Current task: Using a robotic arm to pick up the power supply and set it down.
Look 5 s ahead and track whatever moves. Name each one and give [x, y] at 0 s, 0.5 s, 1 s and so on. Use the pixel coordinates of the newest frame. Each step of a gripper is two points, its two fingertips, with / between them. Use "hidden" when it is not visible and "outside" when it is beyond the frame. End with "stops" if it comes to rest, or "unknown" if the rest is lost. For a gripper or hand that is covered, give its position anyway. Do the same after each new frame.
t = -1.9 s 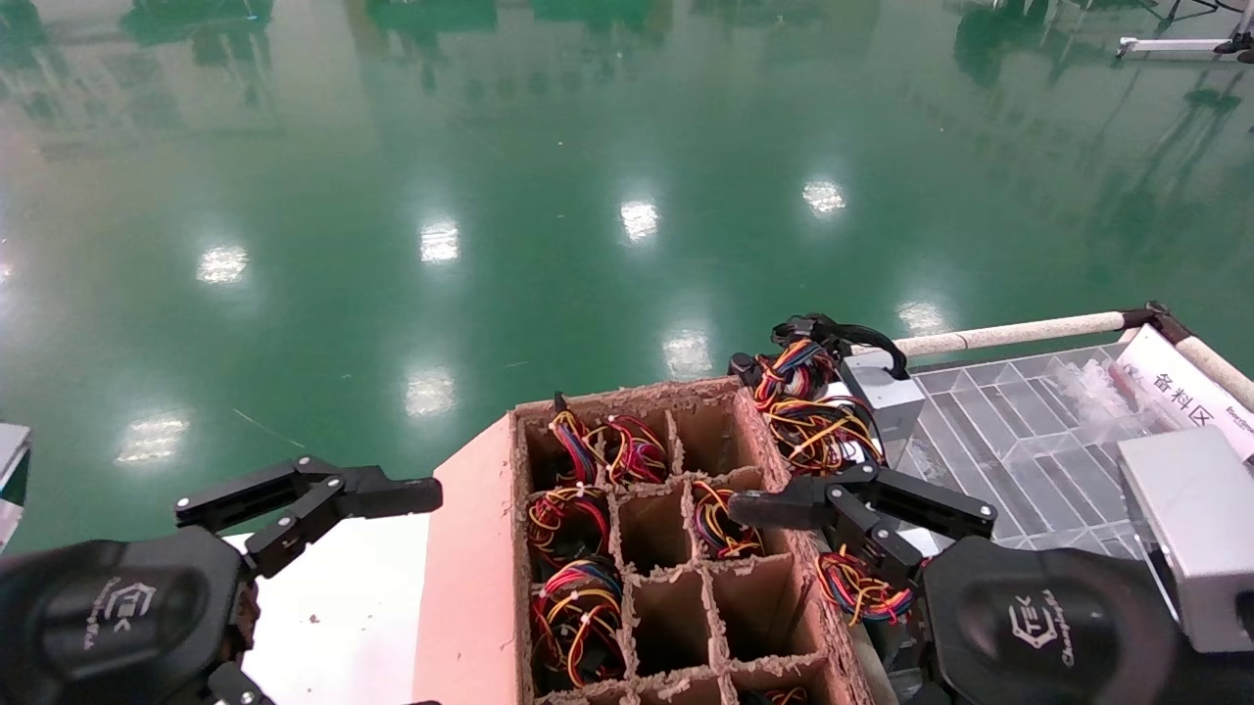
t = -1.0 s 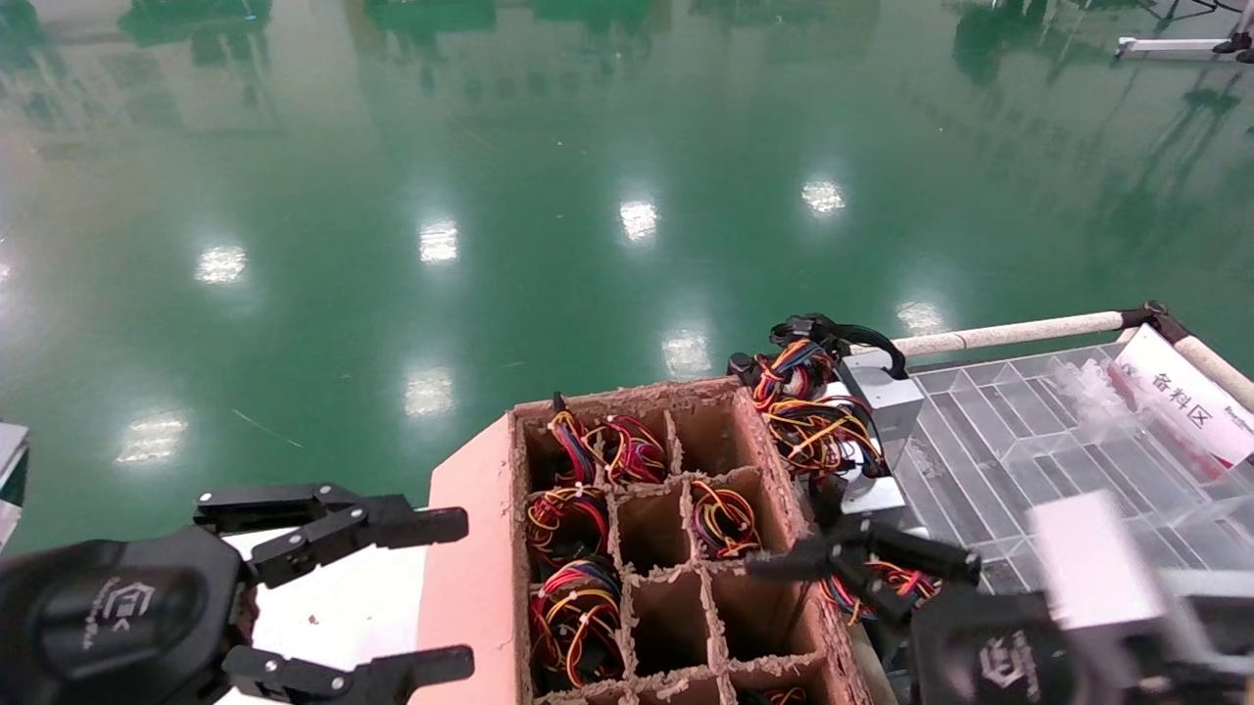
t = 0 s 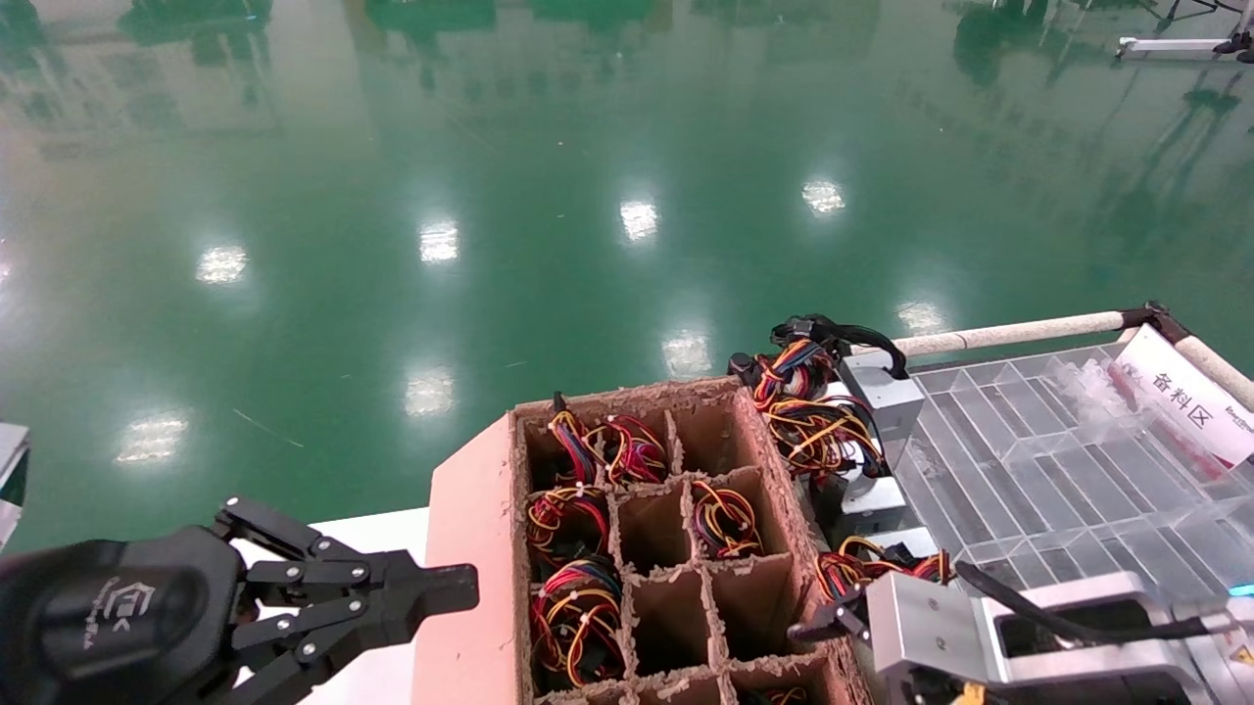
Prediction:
grey power supply with coloured cables: [778, 697] [778, 697] [778, 697] [778, 697] [778, 697] [777, 695] [781, 653] [809, 482] [957, 358] [1009, 387] [969, 424]
robot's left gripper: [476, 586]/[476, 571] [476, 584]/[476, 572] [474, 605]/[473, 553] [460, 655]/[459, 517] [440, 694]/[442, 495] [434, 703]/[437, 490] stops
robot's right gripper: outside/[799, 671] outside/[806, 672] outside/[812, 670] outside/[814, 703] outside outside [807, 679]/[806, 673] [839, 398]/[839, 392] [1003, 233]/[1004, 226] [1071, 296]/[1073, 290] [1011, 334]/[1012, 329]

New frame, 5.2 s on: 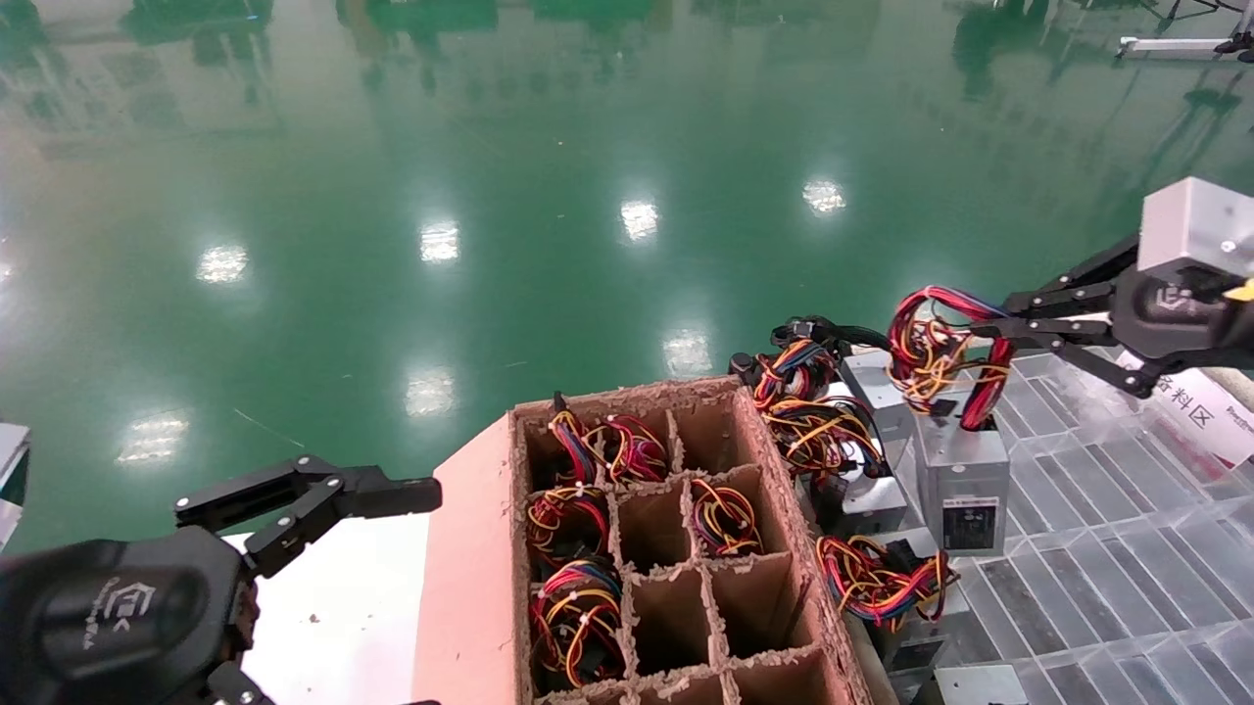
grey power supply with coloured cables: [956, 431] [927, 406] [918, 415] [921, 423] [942, 437] [941, 443] [927, 443] [927, 448] stops
robot's right gripper: [987, 335]/[988, 330] [952, 329]/[953, 324] [931, 341]/[932, 336] [953, 354]/[955, 350] [1006, 371]/[1008, 368] [971, 384]/[974, 381] [950, 397]/[952, 393] [961, 390]/[973, 373] [965, 365]/[999, 323] [919, 370]/[963, 309] [863, 400]/[901, 326]

